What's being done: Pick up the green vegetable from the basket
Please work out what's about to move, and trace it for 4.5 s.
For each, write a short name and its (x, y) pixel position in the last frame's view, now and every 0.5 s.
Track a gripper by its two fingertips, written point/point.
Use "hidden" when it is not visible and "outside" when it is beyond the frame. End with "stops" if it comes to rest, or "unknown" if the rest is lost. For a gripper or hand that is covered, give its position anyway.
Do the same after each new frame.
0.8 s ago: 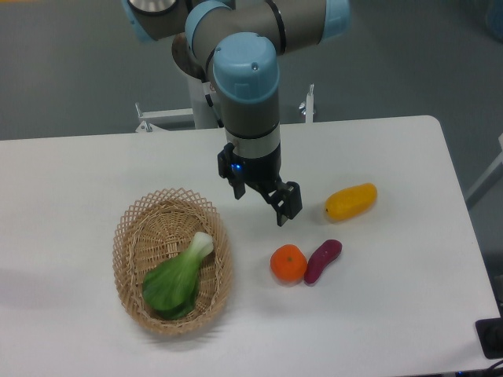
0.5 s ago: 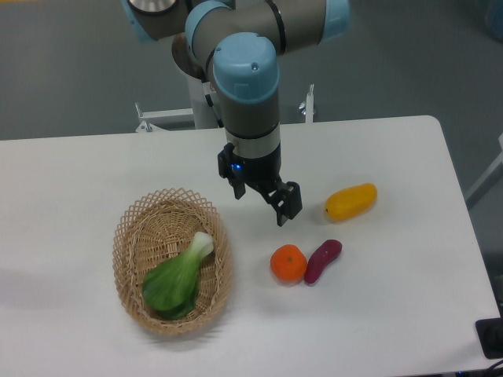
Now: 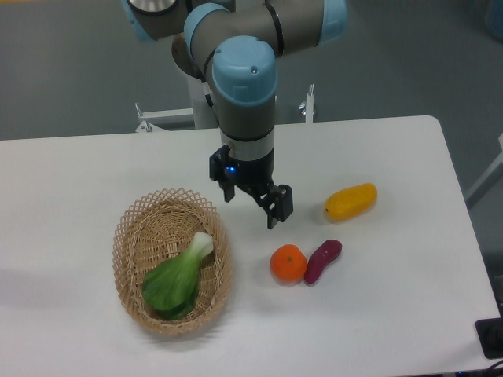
green bok choy: (176, 279) (176, 279) (176, 279) (176, 279) (176, 279) (176, 279) (175, 282) (183, 283) (228, 282) (289, 261)
gripper: (274, 222)/(235, 197) (253, 232)/(210, 212) (224, 242)/(186, 221) (210, 251)/(175, 229) (209, 256)/(175, 234) (207, 257)/(174, 235) (202, 256)/(193, 251) (202, 255)/(194, 250) (246, 264)/(236, 259) (316, 235)/(306, 231)

